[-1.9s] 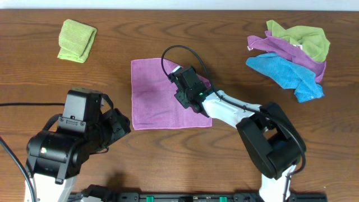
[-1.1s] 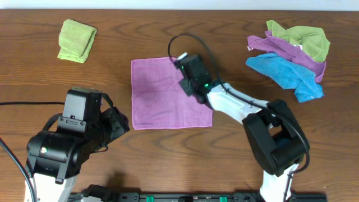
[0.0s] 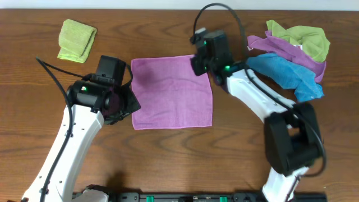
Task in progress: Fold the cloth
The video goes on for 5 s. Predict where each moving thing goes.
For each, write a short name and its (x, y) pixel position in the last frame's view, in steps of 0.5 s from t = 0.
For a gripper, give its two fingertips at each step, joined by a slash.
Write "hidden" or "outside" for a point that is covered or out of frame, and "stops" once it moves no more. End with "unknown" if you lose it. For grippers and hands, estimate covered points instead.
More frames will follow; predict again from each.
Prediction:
robot's left gripper: (124, 111)/(137, 104) (124, 111)/(137, 104) (124, 111)/(137, 104) (124, 110)/(137, 103) (124, 100)/(140, 92) (115, 114)/(138, 101) (124, 127)/(143, 115) (133, 125)/(148, 114) (137, 125)/(149, 117) (141, 123)/(144, 120) (142, 122)/(143, 122)
robot's right gripper: (194, 57)/(194, 57) (195, 61)/(195, 61) (203, 60)/(203, 60) (205, 60)/(205, 60) (199, 57)/(223, 50) (212, 90)/(233, 87) (203, 120)/(219, 120) (207, 116)/(221, 118) (205, 121)/(217, 123) (205, 122)/(208, 122) (207, 114)/(207, 114)

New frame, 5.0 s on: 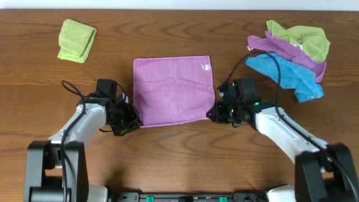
purple square cloth: (173, 90) (173, 86) (173, 78) (174, 70) (173, 72) (173, 72) (173, 73) (173, 73) stops
robot's left gripper: (142, 122)/(143, 122) (139, 110)/(139, 110) (141, 75)/(142, 75) (139, 72)/(139, 72) (135, 80)/(137, 79) (129, 61)/(130, 60) (138, 71)/(139, 71) (141, 78)/(141, 78) (140, 82)/(141, 82) stops
robot's right gripper: (207, 114)/(207, 114) (209, 103)/(209, 103) (206, 72)/(206, 72) (206, 63)/(206, 63) (204, 72)/(206, 72) (209, 46)/(209, 46) (202, 64)/(202, 64) (204, 71)/(204, 71) (217, 49)/(232, 53) (205, 67)/(216, 71) (200, 70)/(205, 71)

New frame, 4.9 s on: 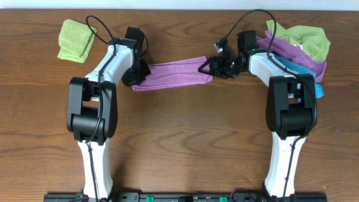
purple square cloth: (173, 74) (184, 76) (188, 78) (181, 81) (172, 85) (165, 87) (169, 86) (170, 86) (170, 86) (168, 87) (167, 87)
robot's left gripper: (140, 82)/(141, 82) (132, 74)/(132, 73) (111, 75)/(111, 74) (112, 77)/(113, 77) (112, 77)/(113, 76) (112, 75)/(113, 75) (127, 79)/(127, 79) (145, 89)/(145, 88) (149, 93)/(149, 93) (149, 93)/(149, 93) (138, 81)/(138, 81)
robot's right gripper: (199, 69)/(206, 72) (211, 73)/(211, 73) (207, 61)/(207, 61) (185, 72)/(185, 72) (174, 80)/(174, 80) (166, 83)/(166, 83) (181, 76)/(181, 76) (181, 76)/(181, 76) (179, 78)/(179, 78) (168, 83)/(168, 83) (166, 83)/(166, 83)

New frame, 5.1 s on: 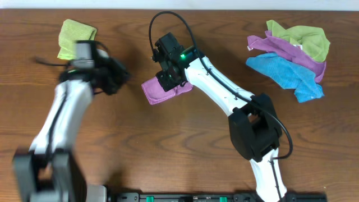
purple square cloth: (167, 88) (162, 90) (157, 92) (160, 89) (163, 86) (165, 84) (165, 85) (164, 86) (129, 58) (84, 28) (58, 16)
robot's left gripper: (128, 74)/(129, 73) (110, 92)/(111, 92) (110, 95)/(110, 95) (116, 105)/(125, 96) (139, 105)/(152, 90) (141, 102)/(153, 85) (142, 101)/(153, 85) (154, 94)/(156, 90) (143, 77)/(143, 76) (76, 38)/(76, 38) (62, 27)/(62, 27)
robot's right gripper: (166, 82)/(166, 82) (154, 84)/(154, 84) (139, 96)/(153, 86) (178, 46)/(178, 46) (184, 70)/(184, 70) (179, 74)/(179, 74) (171, 78)/(171, 78) (172, 79)/(172, 79) (189, 66)/(189, 66) (197, 66)/(197, 66) (195, 62)/(195, 62)

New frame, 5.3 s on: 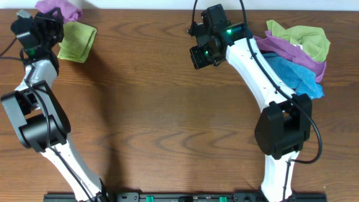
purple square cloth: (59, 10) (70, 21) (74, 27) (74, 30) stops
robot's left gripper: (59, 12)/(59, 11) (69, 24)/(69, 24) (74, 37)/(74, 35) (76, 52)/(68, 31) (67, 59)/(60, 36) (63, 85)/(74, 61) (106, 63)/(131, 54) (117, 86)/(148, 88) (124, 110)/(150, 111) (124, 115)/(150, 115) (97, 105)/(125, 108)
robot's right gripper: (195, 60)/(195, 60) (194, 59)/(194, 59) (194, 58)/(194, 58) (194, 58)/(194, 58) (192, 58)/(192, 58) (182, 62)/(204, 54) (204, 54)/(233, 45) (217, 87)/(247, 77) (222, 113)/(251, 105) stops

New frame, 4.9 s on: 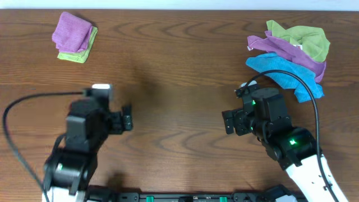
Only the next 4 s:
robot's left gripper: (102, 102)/(131, 105) (96, 121)/(123, 123) (97, 124)/(123, 125) (94, 123)/(120, 124) stops
robot's right gripper: (223, 113)/(251, 105) (223, 113)/(251, 105) (223, 113)/(251, 105) (223, 113)/(251, 105) (223, 113)/(251, 105) (241, 115)/(272, 106) (257, 131)/(290, 126) (248, 138)/(278, 133) (246, 141)/(275, 135)

